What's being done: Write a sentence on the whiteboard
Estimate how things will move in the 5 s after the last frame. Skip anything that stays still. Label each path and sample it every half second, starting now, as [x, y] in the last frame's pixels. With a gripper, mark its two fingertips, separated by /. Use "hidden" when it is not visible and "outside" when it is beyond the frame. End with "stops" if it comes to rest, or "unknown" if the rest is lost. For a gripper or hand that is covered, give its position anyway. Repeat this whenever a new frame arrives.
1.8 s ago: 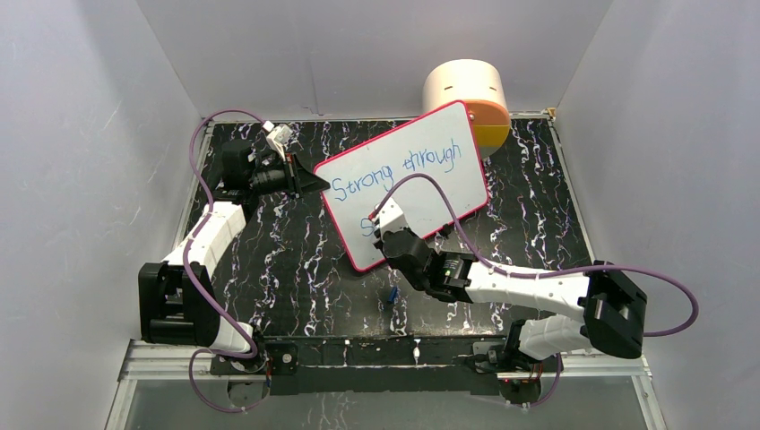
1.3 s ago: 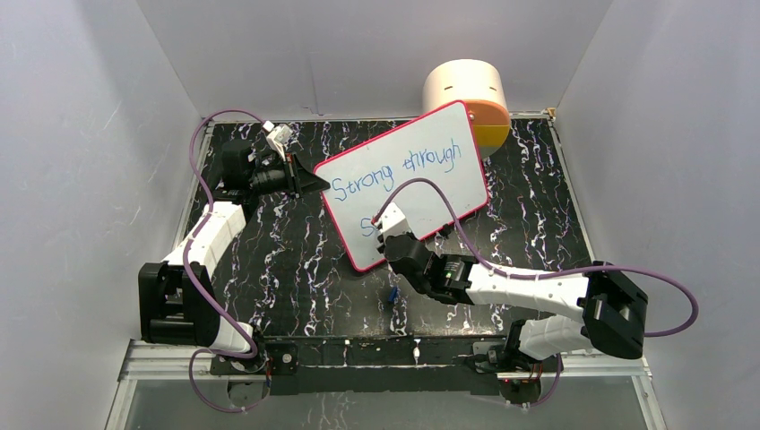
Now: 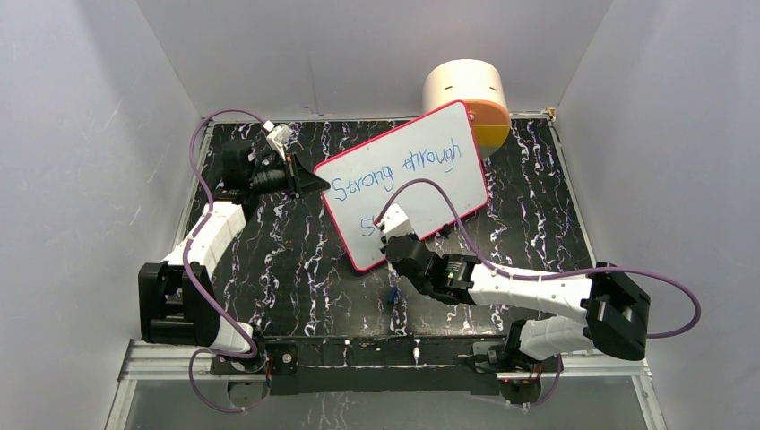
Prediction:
robot's left gripper: [328, 184]/[328, 184] [328, 184]/[328, 184] [328, 184]/[328, 184] [328, 184]/[328, 184] [321, 185]/[326, 186] [298, 188]/[312, 184] [337, 211]/[347, 204] [363, 214]/[368, 208] [372, 211]/[373, 210] stops
robot's right gripper: [395, 246]/[398, 244] [395, 246]/[398, 244] [393, 248]/[396, 246] [394, 246]/[397, 245] [396, 239]/[399, 237] [388, 231]/[391, 229] [378, 235]/[380, 233] [376, 234]/[379, 231] [379, 233]/[382, 230] [378, 231]/[392, 221] [378, 226]/[391, 219]

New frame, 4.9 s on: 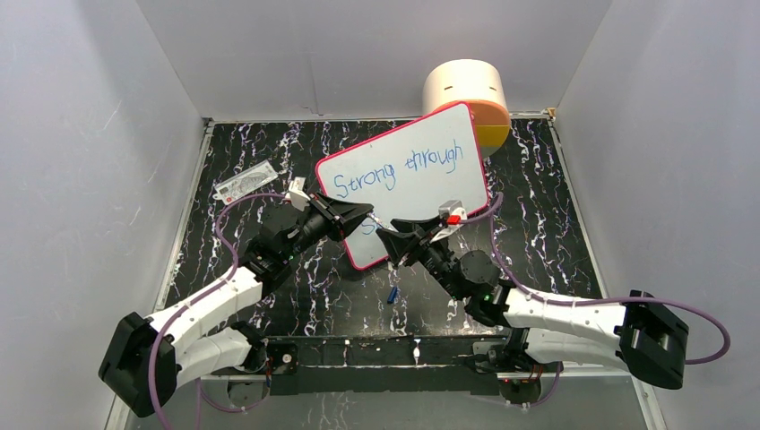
white marker pen: [384, 227] [385, 226] [386, 226] [387, 226] [389, 226] [399, 223] [405, 224] [405, 223] [403, 228] stops
robot's left gripper: [372, 207]/[372, 205] [374, 208]/[374, 206] [377, 210]/[377, 209] [378, 211]/[378, 210] [376, 215]/[377, 210] [330, 197]/[348, 192] [321, 204]/[336, 202] [336, 209]/[343, 209] [341, 214]/[342, 215] stops
robot's right gripper: [378, 226]/[392, 218] [378, 225]/[389, 218] [379, 222]/[387, 217] [379, 221]/[383, 219] [382, 224]/[385, 222] [396, 222]/[399, 220] [402, 222]/[405, 220] stops

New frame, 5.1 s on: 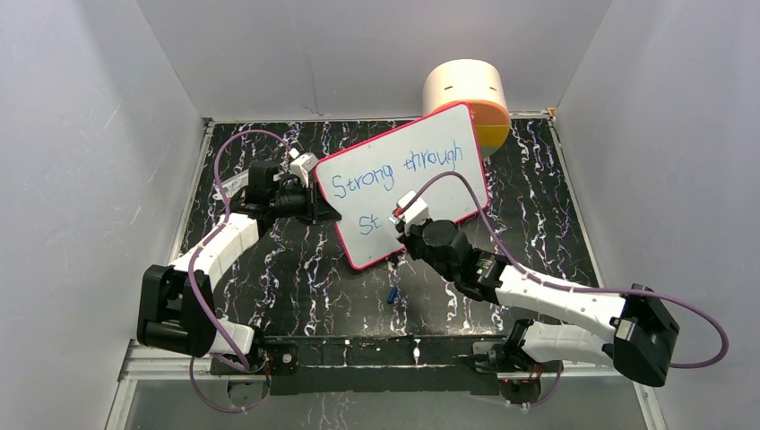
white marker pen: [401, 229] [393, 226] [388, 226] [384, 227] [382, 227] [382, 230] stops

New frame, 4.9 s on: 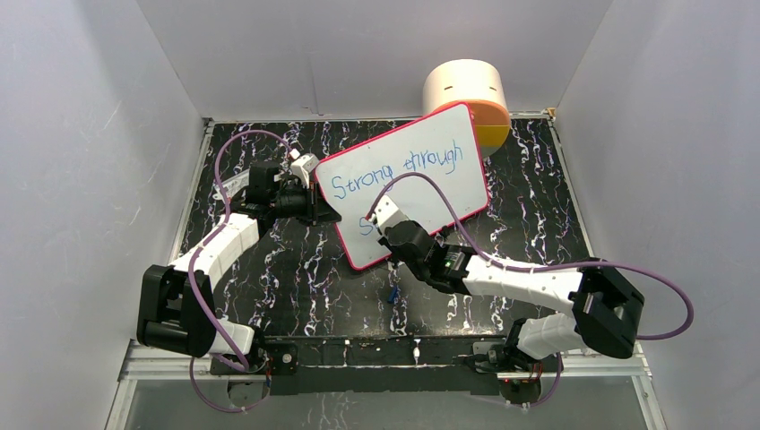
white marker pen: [385, 233] [387, 232] [384, 234] [382, 234] [383, 234] [385, 232] [390, 229] [396, 225] stops
robot's right gripper: [396, 230]/[398, 228] [394, 230]/[396, 228] [391, 232]/[393, 230] [392, 232]/[394, 230] [394, 229]/[397, 227] [394, 227]/[396, 225] [397, 223]/[399, 221] [410, 219]/[412, 217] [408, 218]/[411, 217] [404, 222]/[407, 220] [402, 221]/[405, 219]

